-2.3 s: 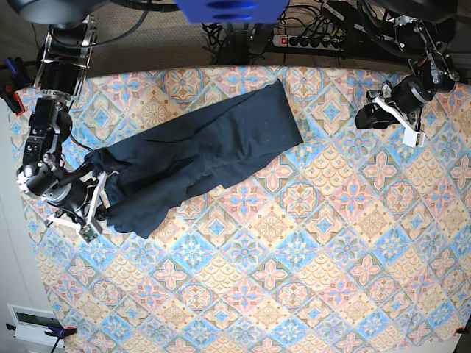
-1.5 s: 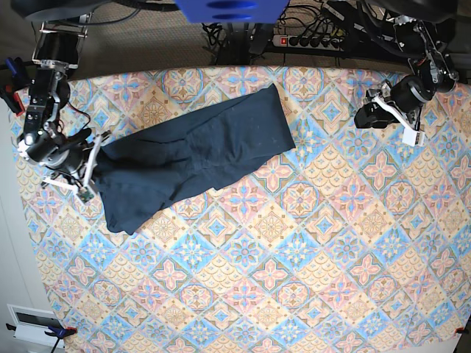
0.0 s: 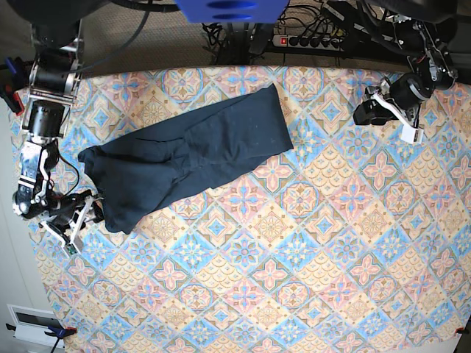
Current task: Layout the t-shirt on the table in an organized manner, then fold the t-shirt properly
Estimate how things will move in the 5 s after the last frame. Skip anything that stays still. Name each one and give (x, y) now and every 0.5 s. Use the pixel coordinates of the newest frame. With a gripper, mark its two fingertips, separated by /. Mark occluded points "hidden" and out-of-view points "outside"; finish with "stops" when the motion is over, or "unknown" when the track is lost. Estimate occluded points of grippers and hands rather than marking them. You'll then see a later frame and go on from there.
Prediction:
robot's right gripper: (99, 210)/(84, 216) (106, 198)/(91, 204) (102, 204)/(87, 206) (112, 192)/(97, 197) (120, 185)/(106, 189) (111, 193)/(96, 196) (106, 188)/(91, 191) (107, 187)/(92, 190) (115, 193)/(101, 195) (117, 188)/(103, 188) (114, 179)/(110, 180)

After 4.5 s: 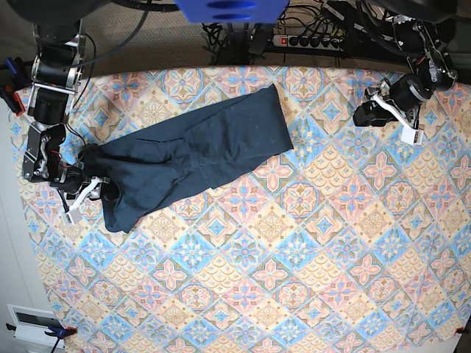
dark blue t-shirt: (189, 156) (189, 156) (189, 156) (189, 156) (189, 156) (189, 156) (190, 155) (194, 154) (202, 152) (217, 145) (234, 137)
robot's right gripper: (117, 188)/(103, 188) (114, 179)/(110, 180) (112, 189)/(111, 189) (108, 192)/(106, 193) (114, 189)/(104, 190) (113, 183)/(100, 184) (129, 183)/(116, 185) (130, 180)/(128, 180) (140, 181)/(138, 182) (167, 162)/(166, 164) (216, 156)/(214, 158)

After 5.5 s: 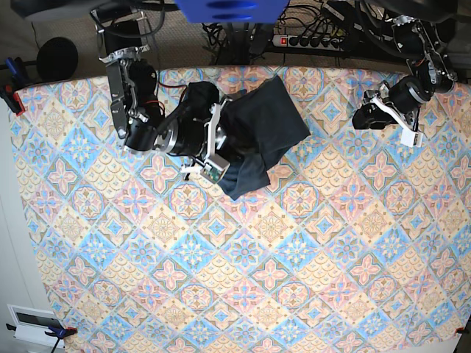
dark blue t-shirt: (252, 133) (258, 141) (259, 145) (258, 147) (264, 150) (266, 153) (266, 153) (270, 152) (274, 151) stops
robot's left gripper: (369, 130)/(355, 129) (332, 127)/(321, 124) (303, 117)/(298, 115) (299, 103)/(294, 101) (298, 124)/(293, 121) (309, 141)/(304, 140) (309, 141)/(304, 140) (310, 133)/(305, 132) (309, 128)/(304, 126) (331, 133)/(326, 132) (333, 127)/(329, 125)
robot's right gripper: (246, 147)/(245, 149) (266, 160)/(265, 162) (259, 167)/(258, 169) (259, 183)/(257, 185) (259, 182)/(258, 184) (285, 156)/(284, 158) (311, 145)/(308, 153) (300, 156)/(297, 162) (266, 165)/(264, 168) (290, 128)/(289, 132) (254, 151)/(252, 154)

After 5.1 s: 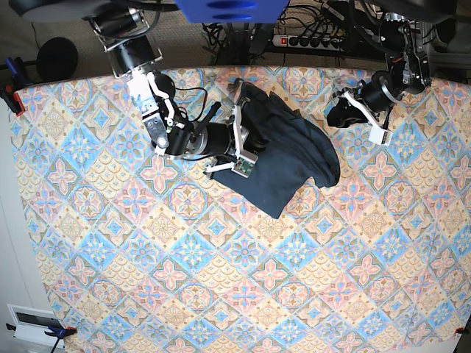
dark blue t-shirt: (274, 151) (274, 150) (273, 149) (272, 148) (272, 146) (265, 150) (264, 165) (265, 168) (266, 169) (244, 181) (223, 188)
robot's left gripper: (333, 127)/(329, 126) (333, 128)/(329, 127) (327, 123)/(322, 120) (292, 109)/(291, 109) (272, 124)/(272, 124) (282, 133)/(281, 132) (284, 176)/(283, 175) (313, 164)/(312, 164) (300, 148)/(300, 148) (278, 181)/(277, 181) (255, 212)/(255, 212)
robot's right gripper: (259, 143)/(257, 146) (282, 111)/(281, 115) (265, 142)/(263, 145) (260, 180)/(259, 180) (275, 206)/(275, 206) (248, 194)/(248, 194) (211, 168)/(211, 168) (196, 179)/(196, 179) (214, 189)/(214, 189) (209, 166)/(209, 166) (190, 181)/(189, 181)

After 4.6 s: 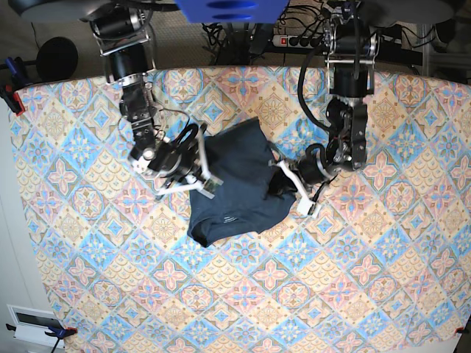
dark blue t-shirt: (238, 185) (219, 189) (219, 190) (212, 194) (171, 213) (130, 231) (118, 239) (123, 241) (129, 243) (139, 236) (144, 230)
robot's left gripper: (272, 189)/(272, 189) (277, 220)/(276, 220) (347, 172)/(347, 172) (347, 159)/(347, 159) (346, 156)/(345, 156) stops
robot's right gripper: (198, 168)/(198, 168) (195, 179)/(195, 179) (256, 172)/(256, 172) (234, 166)/(234, 166) (149, 188)/(149, 188) (133, 191)/(133, 191) (95, 227)/(95, 227) (75, 223)/(75, 223) (115, 218)/(115, 218) (143, 200)/(143, 200) (146, 217)/(145, 217)

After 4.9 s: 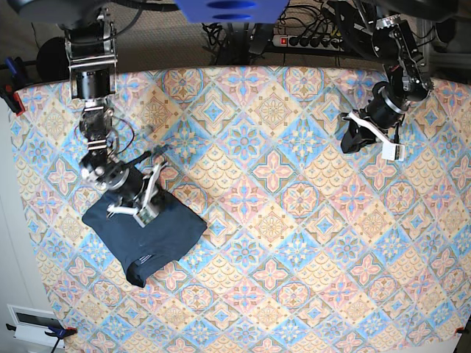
dark blue t-shirt: (144, 231) (145, 224) (144, 224) (147, 224) (150, 223) stops
robot's left gripper: (345, 153)/(344, 153) (345, 154)/(344, 154) (344, 154)/(344, 154) (344, 154)/(344, 154) (344, 153)/(344, 153) (344, 153)/(344, 153) (360, 138)/(359, 137) (400, 68)/(399, 68) (387, 19)/(387, 19) (324, 17)/(324, 17) (295, 20)/(294, 20)
robot's right gripper: (160, 205)/(160, 205) (110, 212)/(110, 212) (115, 182)/(115, 182) (142, 167)/(142, 167) (163, 168)/(162, 168) (161, 180)/(161, 180) (140, 160)/(139, 160) (120, 73)/(120, 73) (127, 28)/(127, 28) (138, 11)/(138, 11) (156, 13)/(156, 13)

